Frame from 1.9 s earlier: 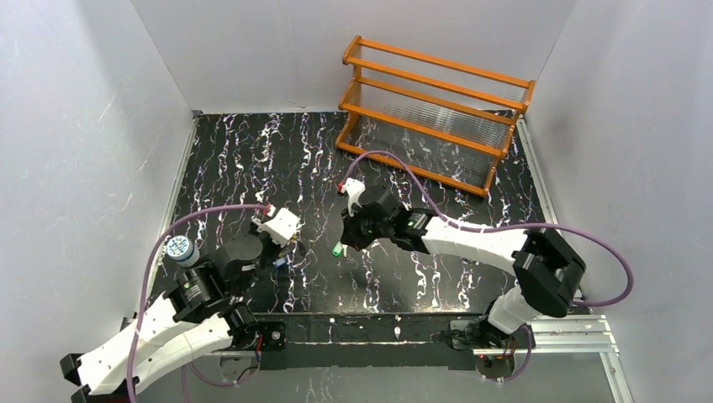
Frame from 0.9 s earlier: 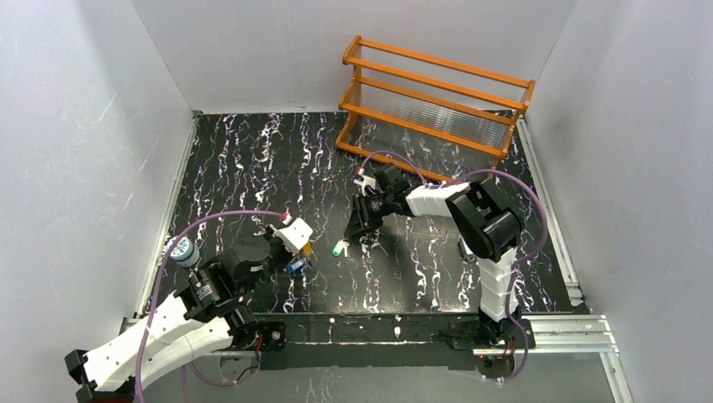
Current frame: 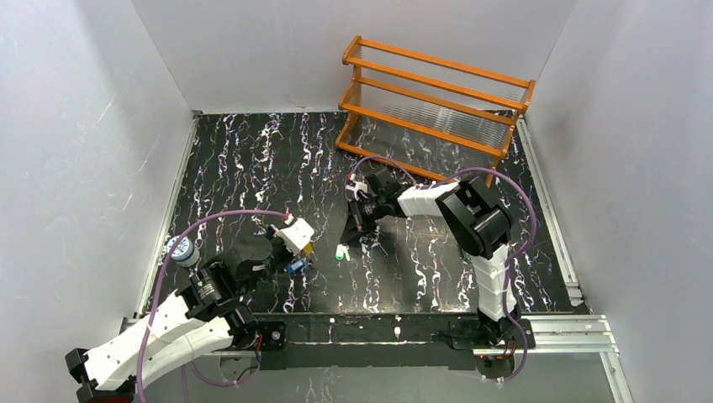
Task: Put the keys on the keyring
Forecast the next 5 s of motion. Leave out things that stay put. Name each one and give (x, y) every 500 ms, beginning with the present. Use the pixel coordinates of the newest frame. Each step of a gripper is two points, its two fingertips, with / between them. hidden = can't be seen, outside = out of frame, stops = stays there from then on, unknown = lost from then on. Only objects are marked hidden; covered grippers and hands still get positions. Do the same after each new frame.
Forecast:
green-tagged key: (342, 253) (345, 222) (352, 257) (350, 261) (358, 262) (353, 269) (350, 266) (350, 265) (351, 264) (349, 269) hidden
large keyring with tagged keys: (302, 259) (323, 263) (342, 269) (343, 271) (344, 272) (344, 273) (345, 272) (345, 272) (345, 272) (345, 274) (347, 278)
robot's left gripper: (294, 235)/(295, 236) (314, 244)/(315, 245) (340, 255)/(341, 257) (344, 259)/(345, 260) stops
robot's right gripper: (342, 240)/(342, 240) (349, 221)/(349, 221) (353, 245)/(353, 245) (349, 254)/(349, 254) (358, 252)/(358, 252) (352, 264)/(352, 264) (347, 257)/(347, 257) (349, 254)/(349, 254) (350, 253)/(350, 253) (349, 258)/(356, 244) (353, 267)/(356, 249)

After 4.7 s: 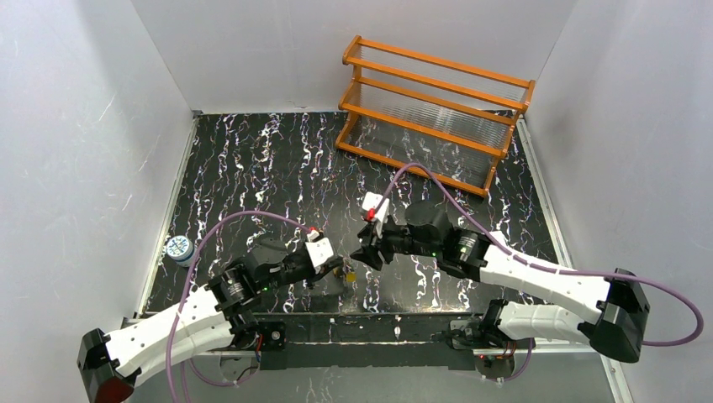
robot's right gripper: (350, 255)/(357, 236) (353, 270)/(354, 252) (350, 270)/(349, 257) (350, 267)/(350, 262) (351, 266)/(351, 266) (352, 263)/(352, 263) (353, 265)/(353, 265) (355, 265)/(355, 265) (368, 264)/(372, 245) (360, 267)/(358, 254) (352, 268)/(351, 260)

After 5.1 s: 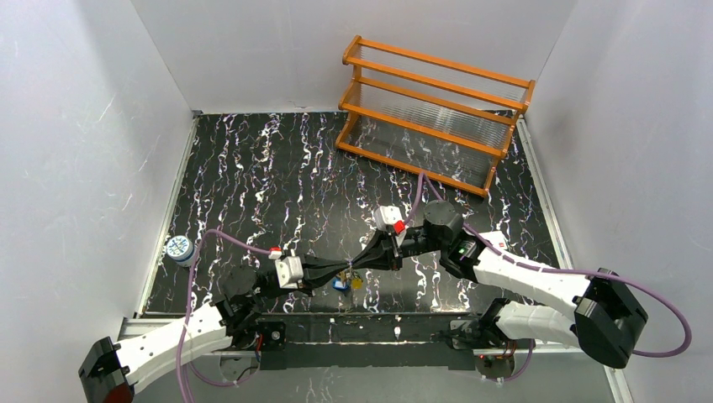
robot's left gripper: (349, 262)/(350, 264) (349, 257)/(351, 264) (345, 250)/(350, 262) (352, 256)/(354, 264) (356, 260)/(357, 262) (352, 261)/(352, 263) (351, 258)/(352, 260) (352, 258)/(353, 260) (346, 244)/(352, 260) (351, 254)/(354, 263) (352, 256)/(354, 266)
robot's right gripper: (351, 264)/(351, 263) (352, 257)/(352, 257) (357, 257)/(357, 257) (356, 261)/(356, 261) (356, 262)/(356, 262) (358, 260)/(360, 242) (355, 262)/(353, 251) (351, 258)/(351, 258) (357, 261)/(357, 261) (357, 264)/(357, 264) (356, 267)/(356, 267)

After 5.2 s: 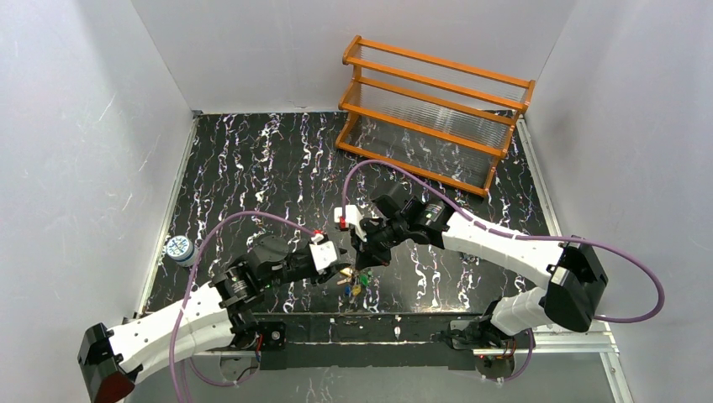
robot's left gripper: (347, 253)/(351, 264) (353, 259)/(355, 267) (355, 261)/(355, 263) (352, 259)/(353, 261) (351, 257)/(351, 259) (350, 258)/(351, 260) (350, 262)/(351, 263) (350, 261)/(351, 263) (350, 261)/(351, 262) (344, 239)/(349, 251) (346, 251)/(350, 263)
robot's right gripper: (356, 267)/(356, 267) (355, 261)/(355, 261) (354, 260)/(354, 260) (354, 260)/(354, 251) (355, 260)/(355, 252) (352, 259)/(352, 259) (353, 269)/(351, 251) (354, 263)/(353, 251) (350, 260)/(350, 260) stops

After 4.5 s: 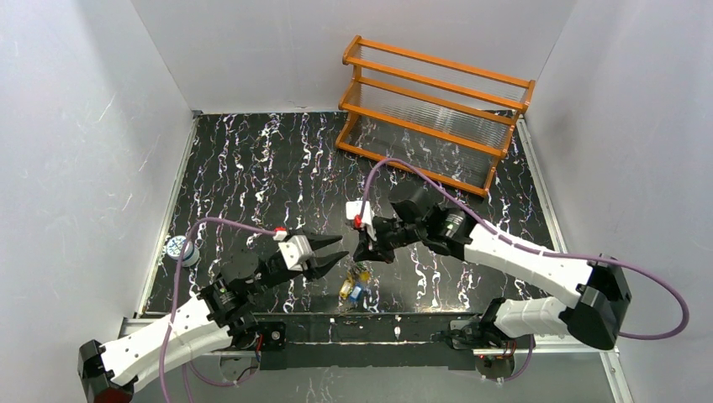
large keyring with tagged keys: (355, 284) (354, 279) (354, 278) (354, 278) (354, 278) (353, 278) (352, 280) (351, 283) (347, 290) (322, 301) (322, 301)
robot's left gripper: (343, 237)/(349, 250) (347, 252)/(351, 264) (355, 258)/(355, 260) (353, 253)/(356, 262) (350, 252)/(353, 260) (352, 256)/(353, 257) (345, 258)/(346, 259) (345, 254)/(346, 256) (345, 253)/(346, 254) (333, 240)/(347, 260) (308, 226)/(338, 245)
robot's right gripper: (353, 258)/(353, 258) (354, 259)/(354, 259) (355, 259)/(355, 259) (354, 259)/(354, 259) (354, 258)/(354, 258) (354, 260)/(354, 254) (357, 262)/(357, 253) (350, 267)/(350, 259) (349, 266)/(349, 265) (350, 266)/(351, 253) (370, 239)/(382, 222)

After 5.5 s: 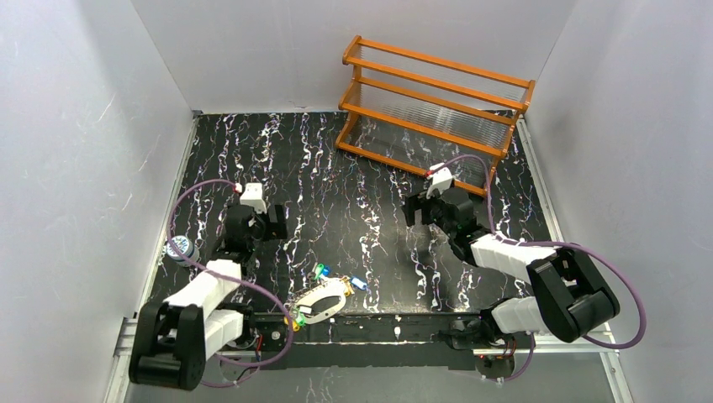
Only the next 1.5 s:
robot's left gripper: (254, 219)/(285, 219) (246, 215)/(277, 217) (252, 210)/(282, 212) (247, 205)/(278, 204)
robot's right gripper: (404, 205)/(430, 196) (438, 195)/(467, 192) (443, 202)/(472, 198) (461, 198)/(489, 198)

